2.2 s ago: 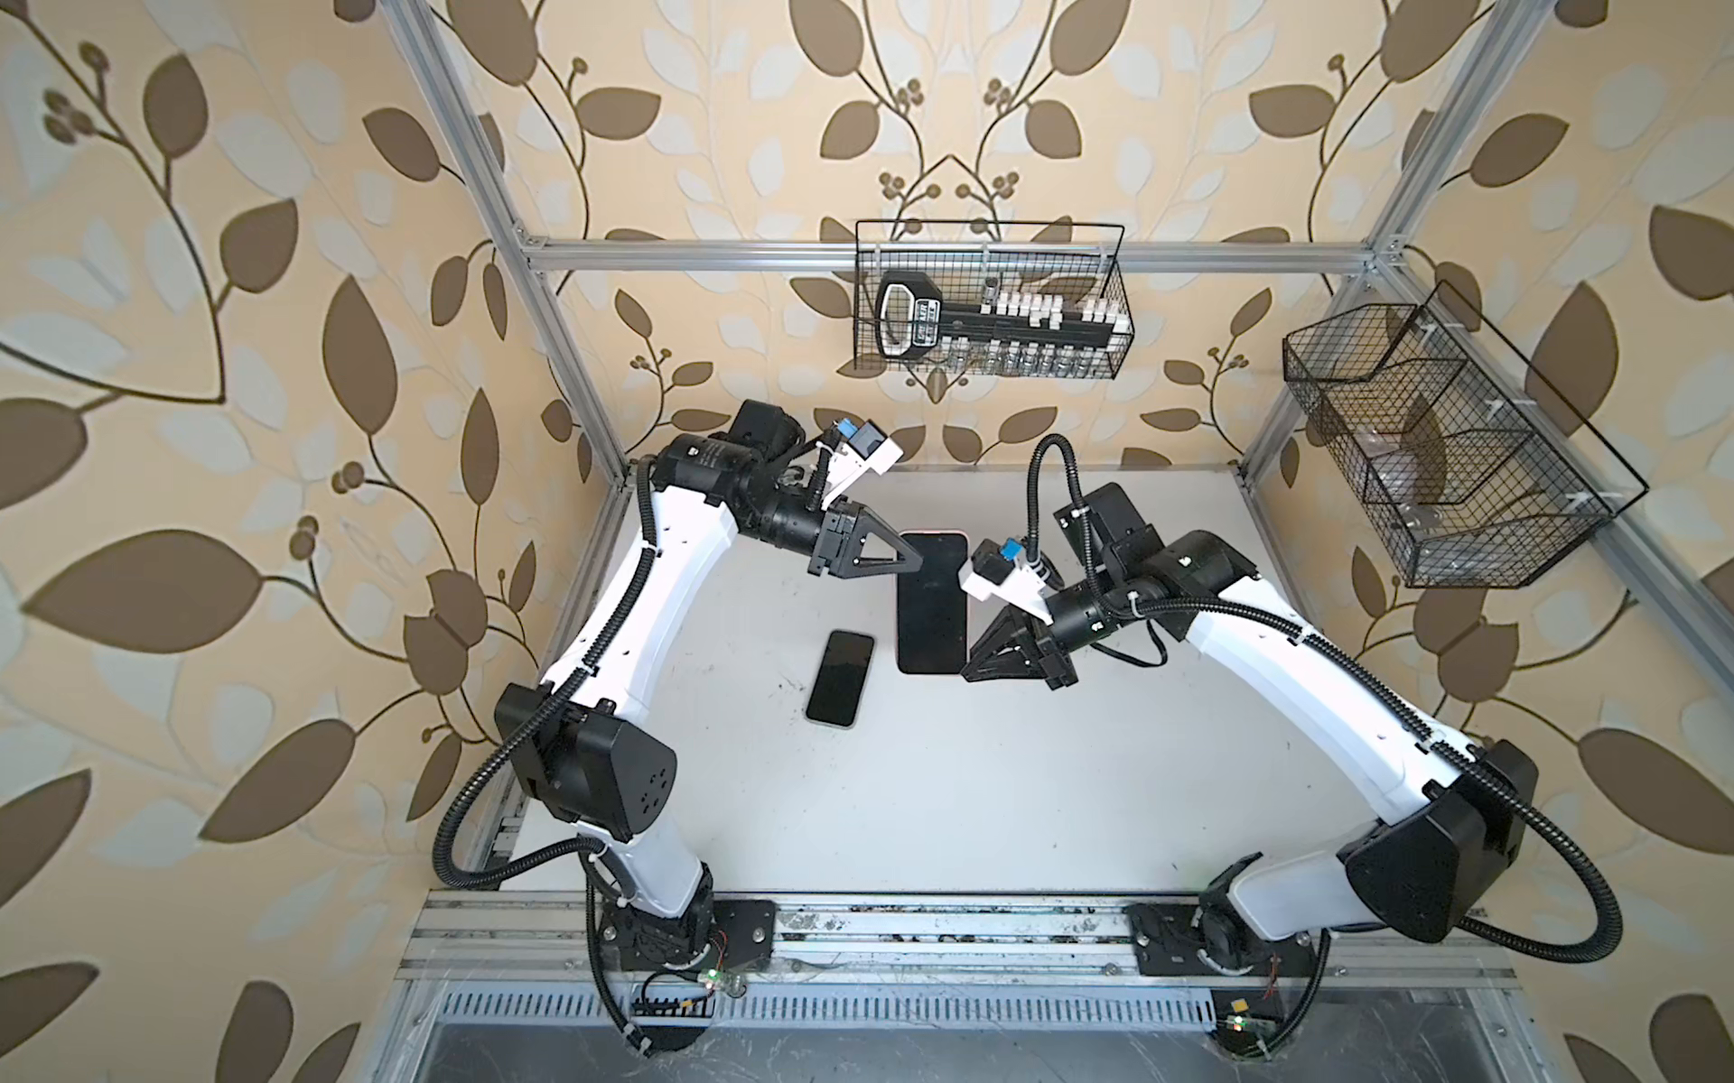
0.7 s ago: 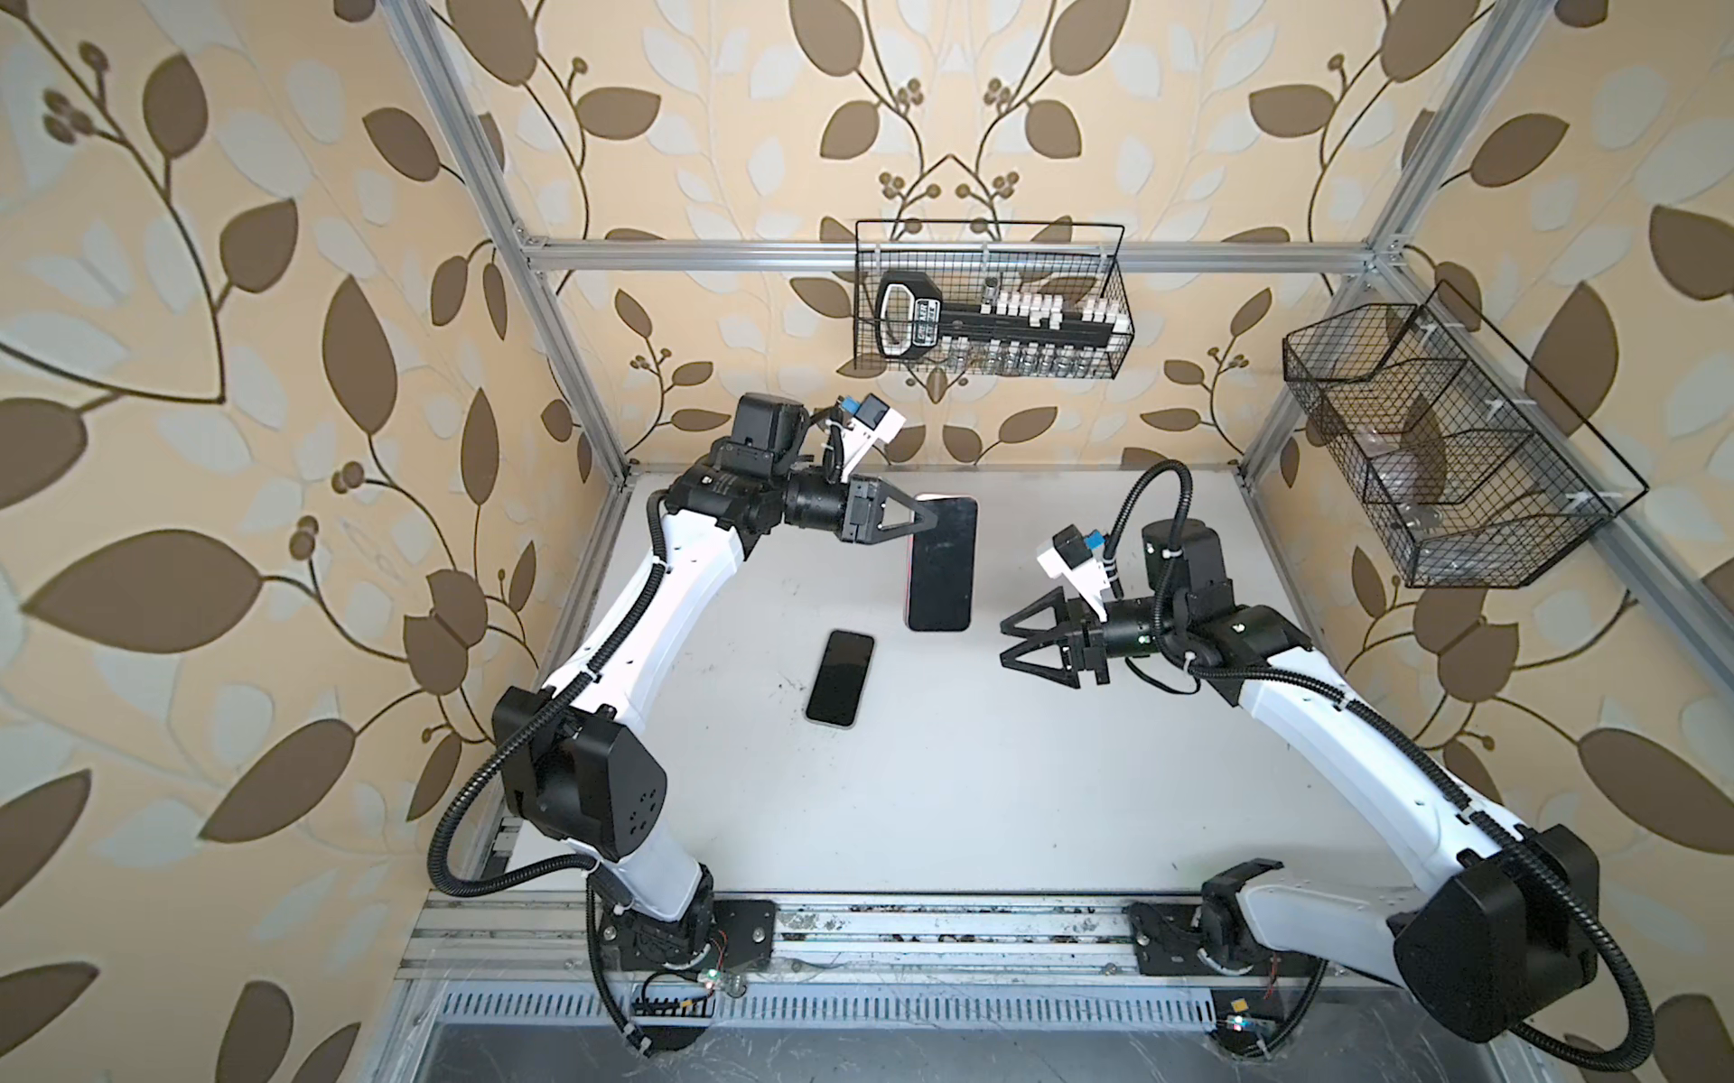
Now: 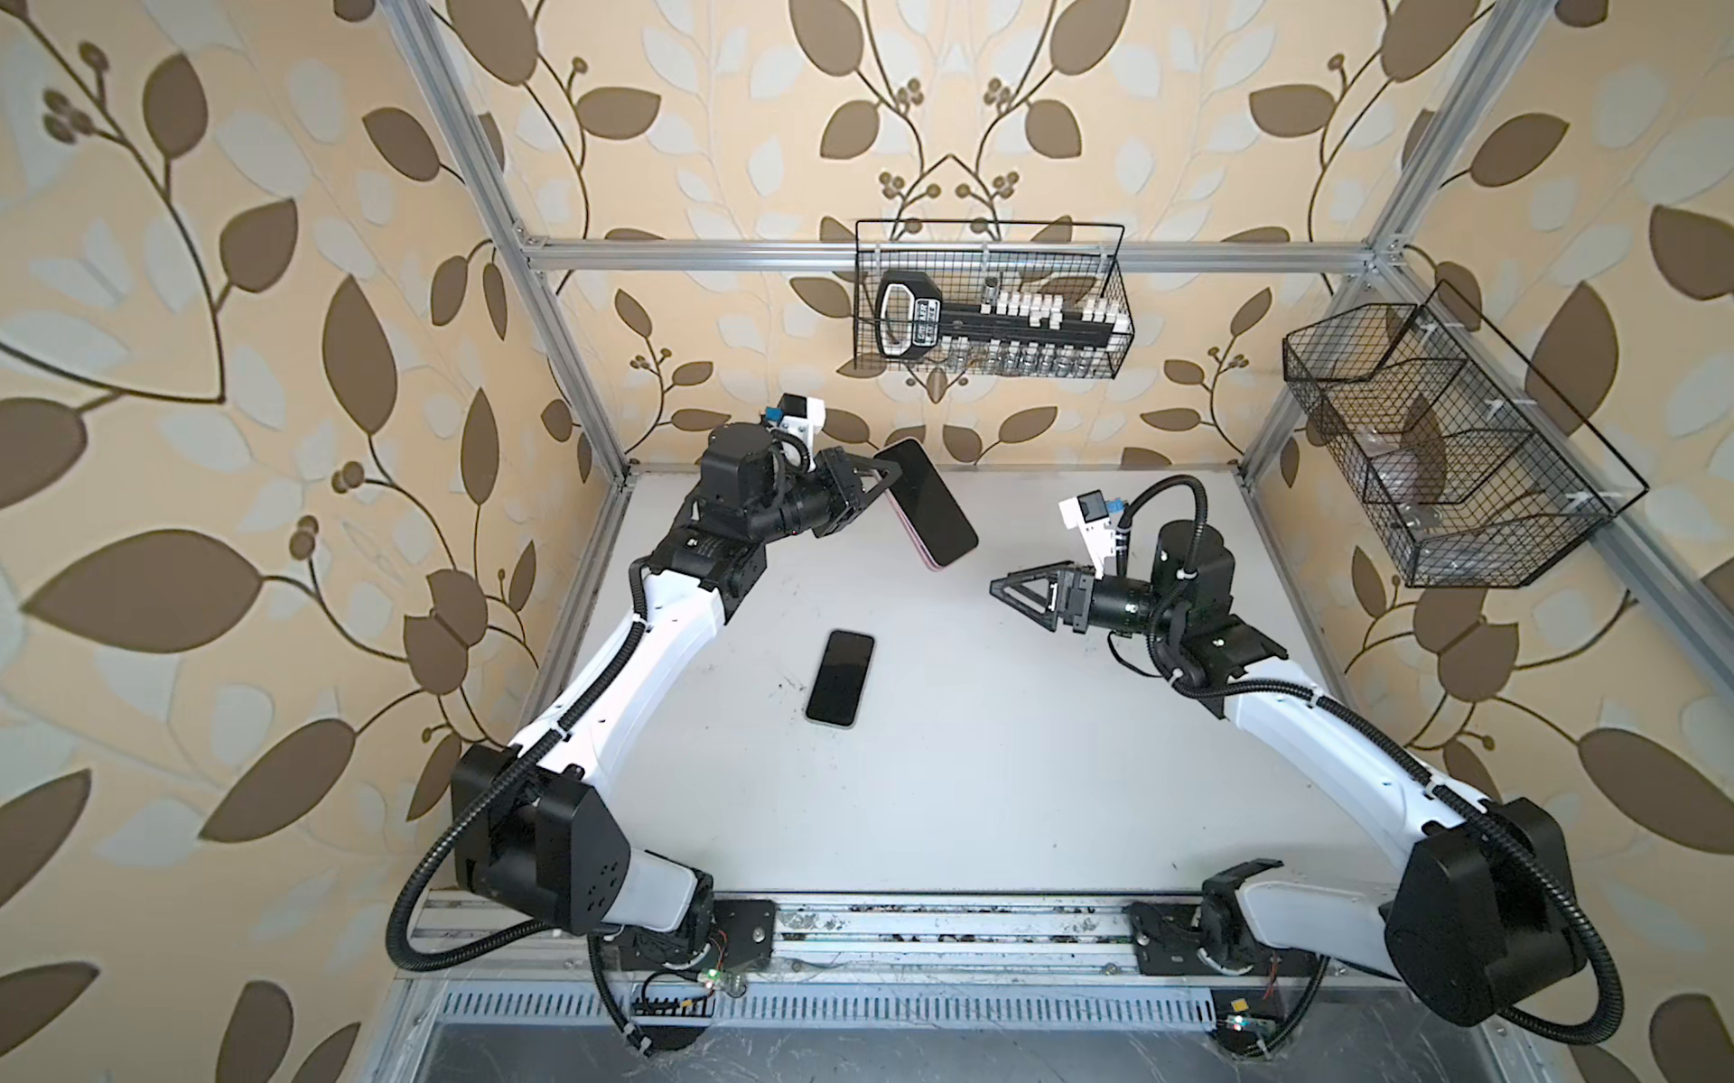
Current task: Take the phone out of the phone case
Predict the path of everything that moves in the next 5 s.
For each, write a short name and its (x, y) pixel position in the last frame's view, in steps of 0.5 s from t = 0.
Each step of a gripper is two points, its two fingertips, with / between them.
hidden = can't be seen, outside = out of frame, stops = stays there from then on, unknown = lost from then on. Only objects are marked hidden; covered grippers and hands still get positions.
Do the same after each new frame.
black smartphone: (927, 504) (932, 482) (940, 479) (943, 479) (951, 477) (954, 479) (965, 481) stops
pink phone case: (927, 506) (932, 485) (940, 482) (943, 482) (951, 479) (954, 482) (965, 484) stops
robot's left gripper: (896, 474)/(899, 470) (895, 463)/(896, 458) (901, 457)/(901, 452) (905, 458)/(905, 453) (913, 458)/(913, 453) (915, 460)/(915, 455) (926, 459)/(925, 454) stops
robot's right gripper: (993, 587)/(1008, 580) (987, 560)/(1002, 567) (990, 541)/(999, 552) (988, 537)/(996, 547) (988, 535)/(995, 545) (989, 534)/(996, 542) (997, 535)/(1005, 546) stops

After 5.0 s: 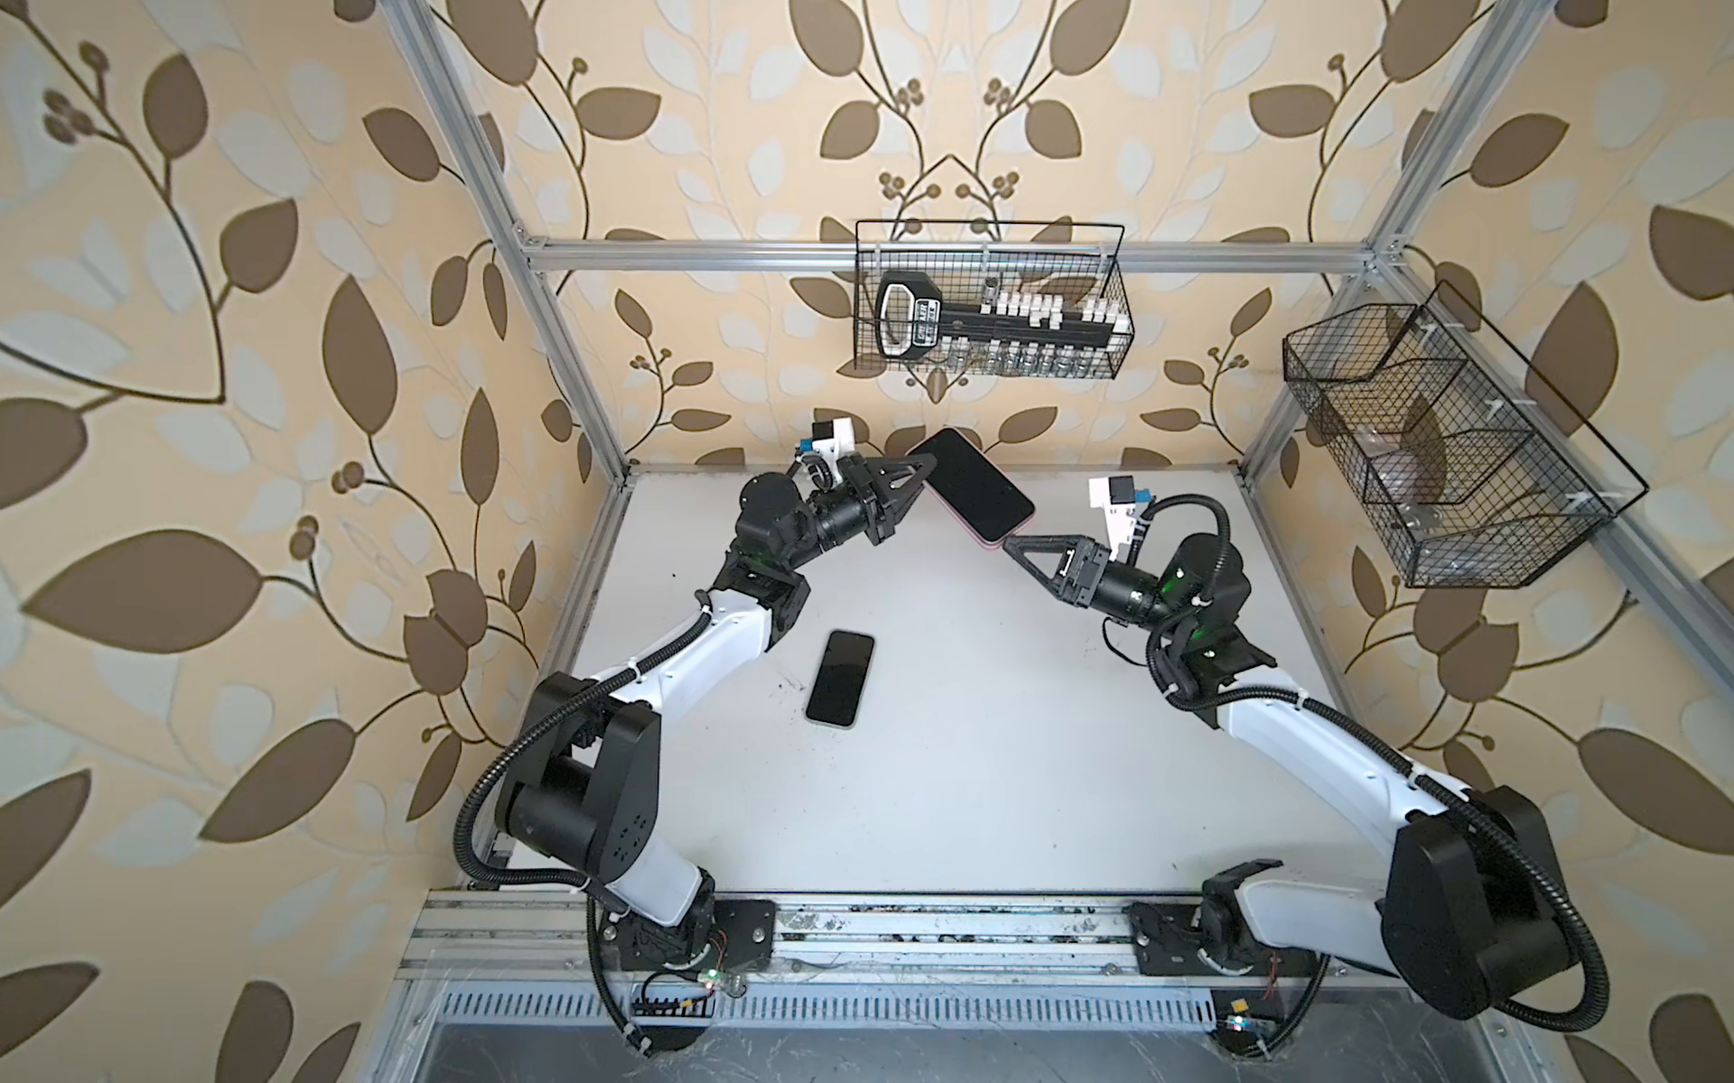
black smartphone: (970, 485) (967, 480) (964, 477) (975, 483) (996, 496) (999, 505) stops
pink phone case: (970, 487) (967, 482) (964, 479) (974, 487) (993, 502) (996, 510) stops
robot's left gripper: (934, 465)/(934, 460) (933, 462)/(932, 457) (928, 461)/(927, 456) (931, 462)/(931, 458) (957, 475)/(957, 470) (963, 484)/(963, 479) stops
robot's right gripper: (1007, 542)/(1014, 550) (1002, 541)/(1009, 549) (1001, 532)/(1004, 543) (998, 531)/(1000, 544) (994, 529)/(996, 544) (1034, 512)/(1034, 526) (1031, 528)/(1028, 539) stops

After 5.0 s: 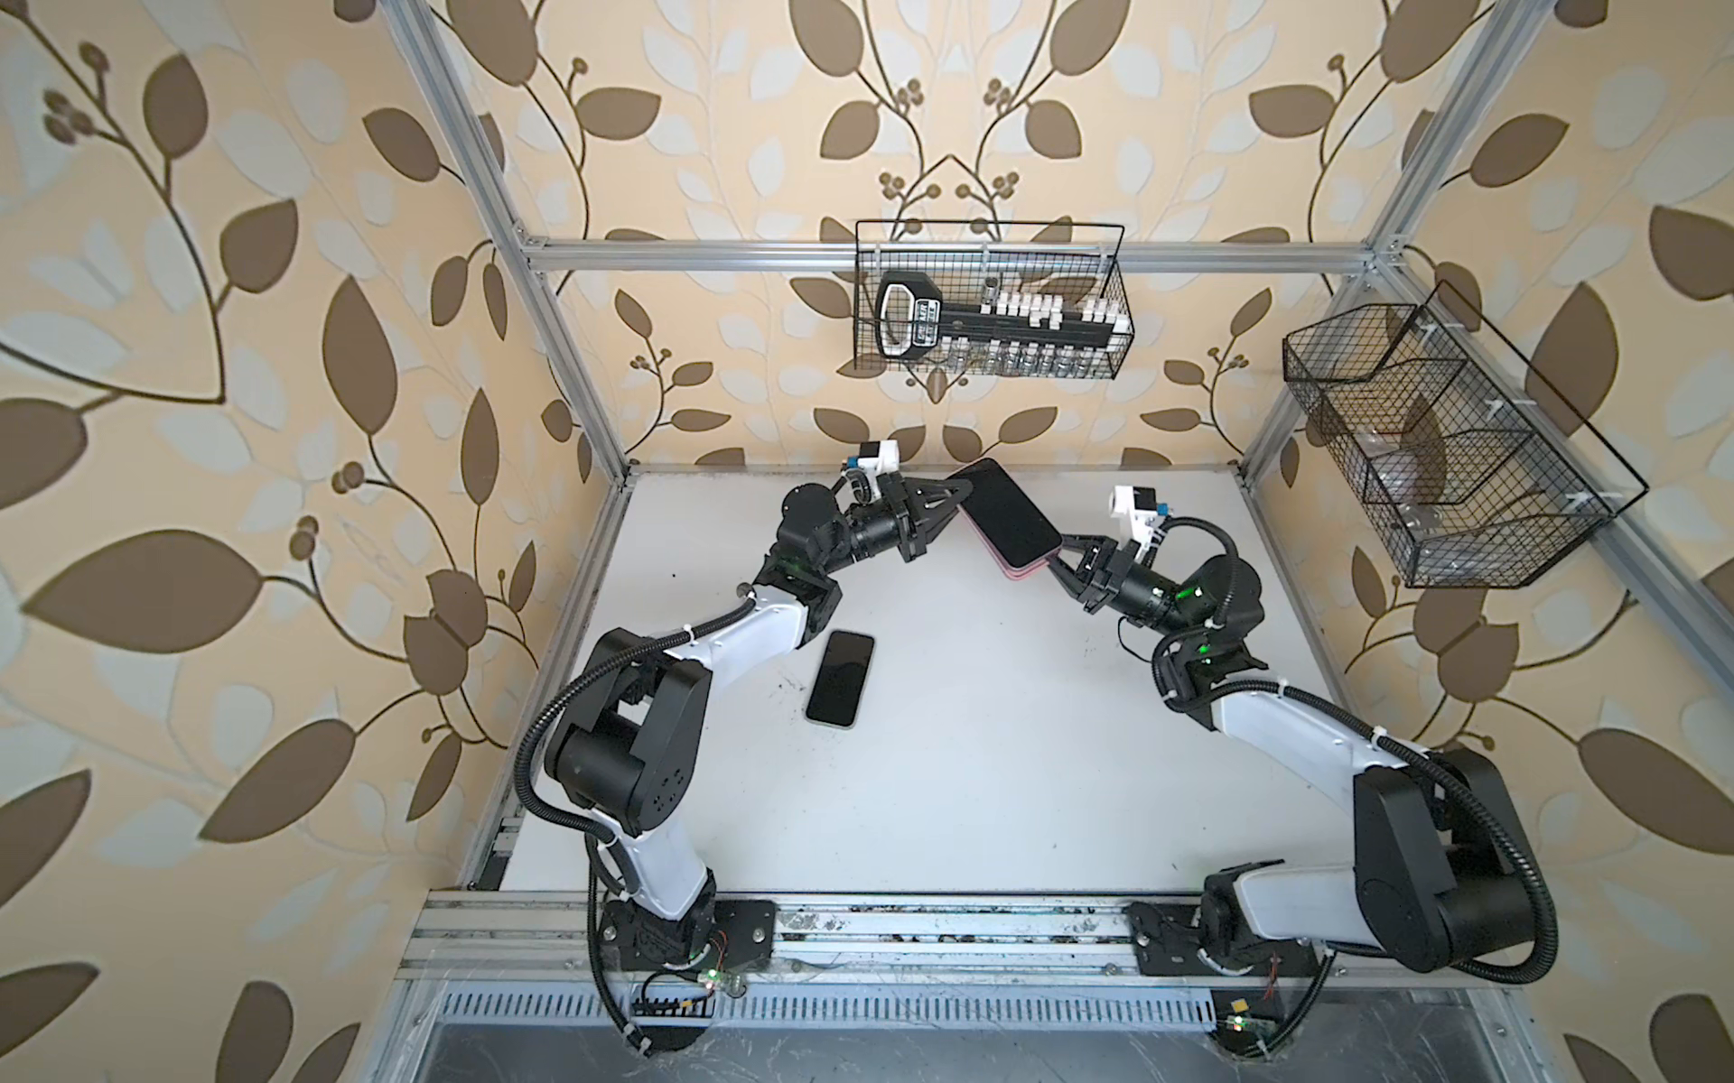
robot's left gripper: (969, 489)/(969, 485) (969, 495)/(968, 480) (969, 502)/(968, 473) (967, 507)/(968, 474) (964, 515)/(969, 472) (960, 518)/(968, 474) (952, 533)/(964, 487) (986, 582)/(1007, 525) (988, 589)/(1006, 526) (1017, 580)/(1036, 516) (1020, 580)/(1039, 516)

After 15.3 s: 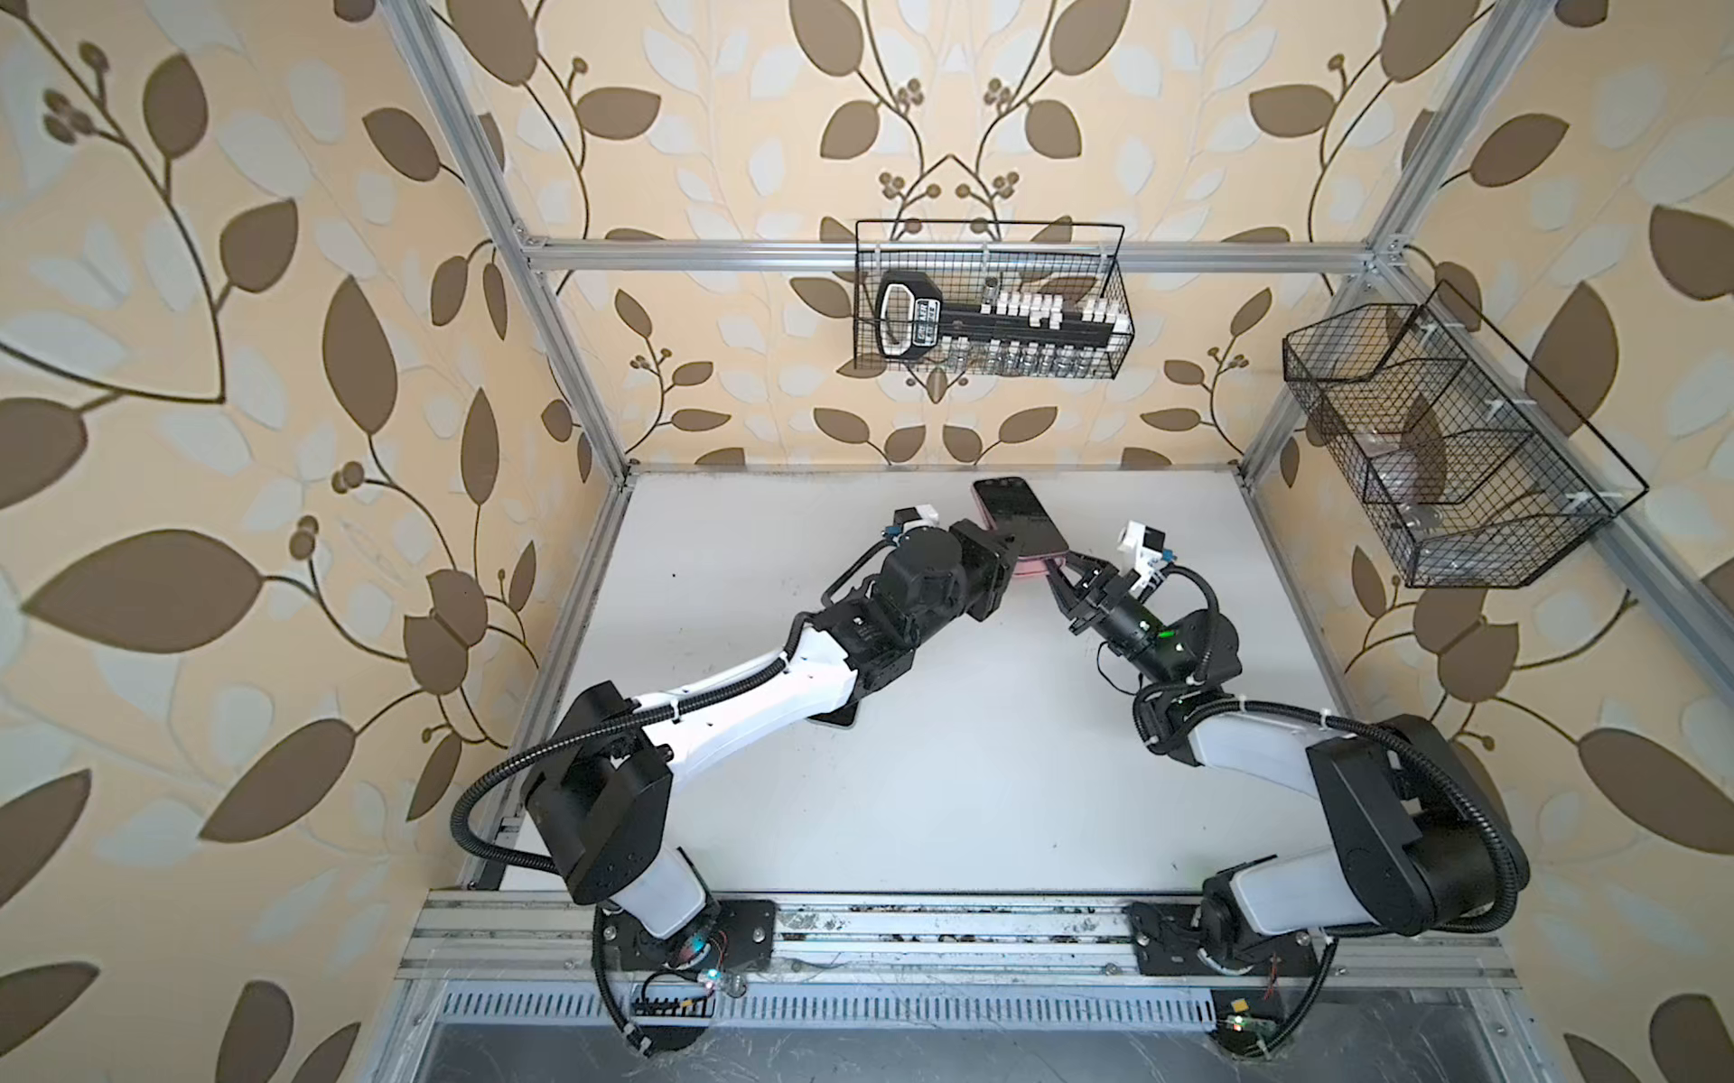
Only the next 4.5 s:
black smartphone: (1021, 517) (1025, 515) (1034, 518) (1047, 524) (1060, 530) (1057, 526) (1051, 520) (1041, 516) (1031, 512) (1027, 512)
pink phone case: (1013, 528) (1017, 526) (1016, 524) (1011, 522) (1006, 520) (1022, 532) (1043, 547) (1063, 594) (1084, 641) (1087, 653)
robot's left gripper: (1017, 536)/(1018, 532) (1025, 536)/(1026, 531) (1029, 532)/(1030, 527) (1028, 532)/(1030, 527) (1050, 544)/(1051, 538) (1057, 549)/(1058, 544) (1045, 538)/(1046, 533) (1026, 533)/(1027, 528) stops
robot's right gripper: (1040, 548)/(1039, 550) (1043, 546)/(1041, 549) (1046, 544)/(1044, 547) (1040, 545)/(1039, 547) (1031, 546)/(1030, 548) (1039, 545)/(1038, 548) (1073, 566)/(1073, 569) (1104, 634)/(1104, 638) (1106, 665)/(1108, 670) (1111, 668)/(1117, 687)

